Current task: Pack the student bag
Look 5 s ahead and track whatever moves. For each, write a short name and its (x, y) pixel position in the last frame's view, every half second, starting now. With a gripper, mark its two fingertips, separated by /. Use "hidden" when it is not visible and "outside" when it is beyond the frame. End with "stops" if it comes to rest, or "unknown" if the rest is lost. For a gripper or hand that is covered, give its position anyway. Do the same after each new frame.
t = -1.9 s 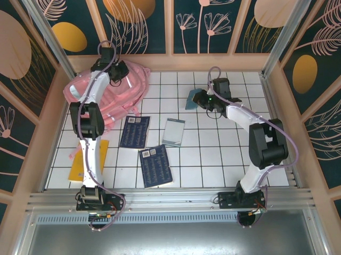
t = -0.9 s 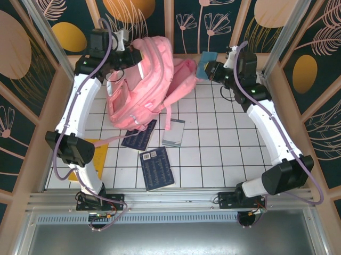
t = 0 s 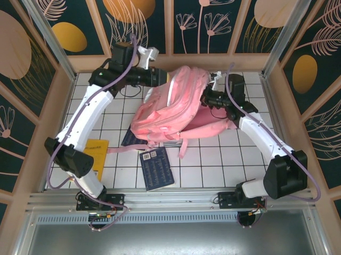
pink backpack: (178, 107) (171, 113) (168, 115) (166, 114) (164, 114) (164, 117) (165, 118) (164, 117) (164, 115) (163, 111) (160, 106)
teal wallet: hidden (180, 102) (180, 100) (178, 106) (176, 112) (173, 112) (170, 112) hidden hidden (156, 102) (155, 101)
navy blue book: (139, 133) (130, 134) (127, 134) stops
robot's left gripper: (165, 77)/(169, 77) (173, 77)/(185, 80) (174, 85)/(178, 86) (168, 80)/(169, 80) (163, 79)/(164, 79) (171, 86)/(172, 86) (171, 86)/(171, 86) (170, 84)/(171, 84) (168, 82)/(168, 82) (157, 74)/(158, 75) (151, 67)/(152, 67)
robot's right gripper: (189, 93)/(190, 93) (173, 98)/(173, 98) (172, 98)/(173, 98) (177, 99)/(178, 100) (178, 116)/(179, 117) (174, 113)/(174, 114) (167, 110)/(168, 111) (150, 100)/(157, 109) (153, 99)/(162, 106) (168, 95)/(181, 100) (188, 91)/(205, 98)

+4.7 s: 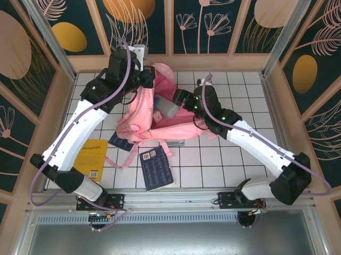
pink backpack: (161, 108) (160, 104) (144, 85) (129, 79) (137, 91) stops
teal wallet: (156, 102) (155, 101) (142, 94) hidden hidden hidden hidden hidden hidden hidden hidden
navy blue book: (157, 168) (157, 168) (157, 168) (157, 168) (157, 168) (157, 168) (158, 168) (161, 161) stops
robot's left gripper: (152, 69)/(152, 69) (149, 62)/(150, 62) (113, 38)/(114, 38) (118, 37)/(119, 37) (153, 70)/(153, 69) (135, 77)/(144, 73) (132, 126)/(140, 122) (140, 153)/(147, 149) (144, 155)/(151, 152) stops
robot's right gripper: (177, 94)/(192, 99) (199, 85)/(215, 92) (202, 94)/(215, 101) (173, 125)/(185, 125) (162, 148)/(173, 146) (162, 153)/(169, 151) (163, 151)/(165, 150) (171, 144)/(171, 144) (169, 146)/(175, 146) (168, 149)/(171, 149) (166, 148)/(168, 148)

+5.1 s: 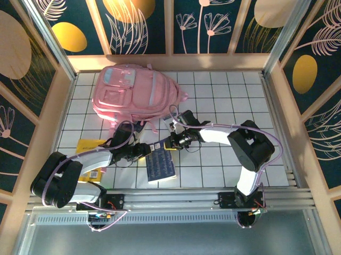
navy blue book: (160, 160) (163, 155) (158, 134) (156, 132) (154, 131) (143, 109) (138, 95) (137, 95) (137, 96) (147, 93) (174, 89)
robot's left gripper: (146, 155)/(151, 152) (141, 146)/(149, 142) (136, 133)/(148, 130) (146, 124)/(150, 124) (148, 123)/(149, 124) (133, 103)/(133, 102) (130, 93)/(130, 92) (127, 94)/(127, 93) (128, 96)/(128, 95) (129, 97)/(130, 96) (140, 81)/(150, 77)
robot's right gripper: (165, 148)/(167, 148) (168, 142)/(168, 142) (164, 122)/(164, 122) (163, 118)/(163, 118) (162, 113)/(166, 114) (166, 108)/(173, 111) (166, 97)/(171, 100) (160, 105)/(162, 107) (153, 99)/(153, 102) (150, 99)/(150, 100) (183, 94)/(185, 94)

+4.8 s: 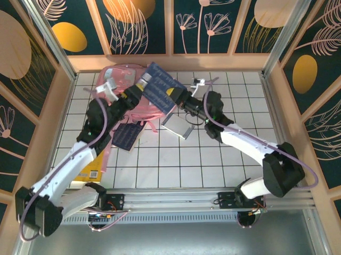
pink backpack: (137, 93) (137, 93) (137, 93) (137, 93) (141, 94) (147, 97) (148, 102) (148, 104) (147, 104) (146, 105) (144, 109)
navy blue book: (161, 88) (193, 91) (206, 94) (204, 96) (195, 93) (183, 90) (173, 90) (167, 91) (167, 96) (167, 105) (160, 103)
robot's left gripper: (134, 89)/(140, 86) (146, 80)/(156, 76) (152, 87)/(161, 84) (158, 89)/(159, 88) (151, 76)/(152, 76) (149, 77)/(150, 77) (145, 75)/(156, 75) (156, 83)/(167, 85) (158, 84)/(158, 84) (144, 74)/(145, 75) (140, 80)/(141, 80)
robot's right gripper: (168, 91)/(169, 92) (206, 93)/(207, 94) (210, 96)/(211, 97) (208, 96)/(209, 97) (206, 94)/(207, 95) (191, 90)/(191, 91) (177, 85)/(177, 86) (170, 87)/(170, 88) (170, 88)/(170, 89) (174, 105)/(175, 106) (169, 104)/(169, 105)

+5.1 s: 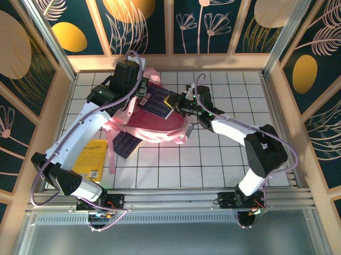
pink backpack: (144, 109) (144, 109) (140, 103) (136, 97) (134, 91) (131, 92) stops
navy blue book: (159, 101) (144, 100) (140, 101) (135, 102) hidden hidden hidden hidden hidden hidden hidden
navy blue book: (130, 140) (130, 140) (130, 140) (130, 140) (130, 140) (130, 140) (130, 140) (130, 140) (133, 142) (140, 150) (142, 154)
robot's left gripper: (140, 80)/(141, 80) (141, 79)/(142, 79) (142, 79)/(142, 79) (127, 65)/(128, 65) (137, 57)/(137, 57) (141, 76)/(147, 75) (126, 88)/(140, 84) (117, 129)/(132, 122) (119, 133)/(133, 125) (135, 142)/(148, 134) (128, 146)/(144, 138)
robot's right gripper: (165, 100)/(166, 102) (145, 97)/(146, 99) (132, 85)/(139, 95) (143, 79)/(154, 87) (165, 88)/(178, 92) (173, 95)/(187, 99) (175, 99)/(189, 103) (173, 117)/(187, 118) (174, 121)/(188, 122) (169, 132)/(182, 132) (162, 151)/(168, 150)

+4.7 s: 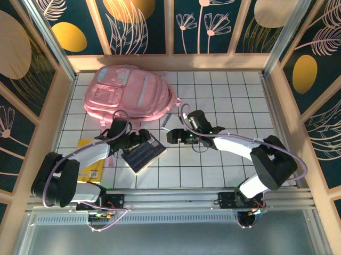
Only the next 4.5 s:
navy blue book: (144, 154) (141, 154) (144, 152) (148, 151) (150, 151) (152, 151) (156, 147) (156, 135) (154, 131) (145, 116)
robot's left gripper: (135, 145)/(149, 137) (127, 147)/(142, 139) (127, 150)/(142, 142) (135, 150)/(148, 143) (141, 153)/(153, 146) (141, 153)/(153, 147) (136, 150)/(150, 144) (135, 131)/(147, 127) (150, 129)/(152, 129) (145, 119)/(146, 119)
robot's right gripper: (167, 138)/(179, 138) (160, 158)/(165, 158) (153, 149)/(159, 150) (159, 141)/(167, 143) (161, 146)/(167, 147) (160, 146)/(163, 147) (163, 145)/(164, 145) (166, 129)/(166, 129) (165, 128)/(165, 128) (167, 120)/(175, 120)

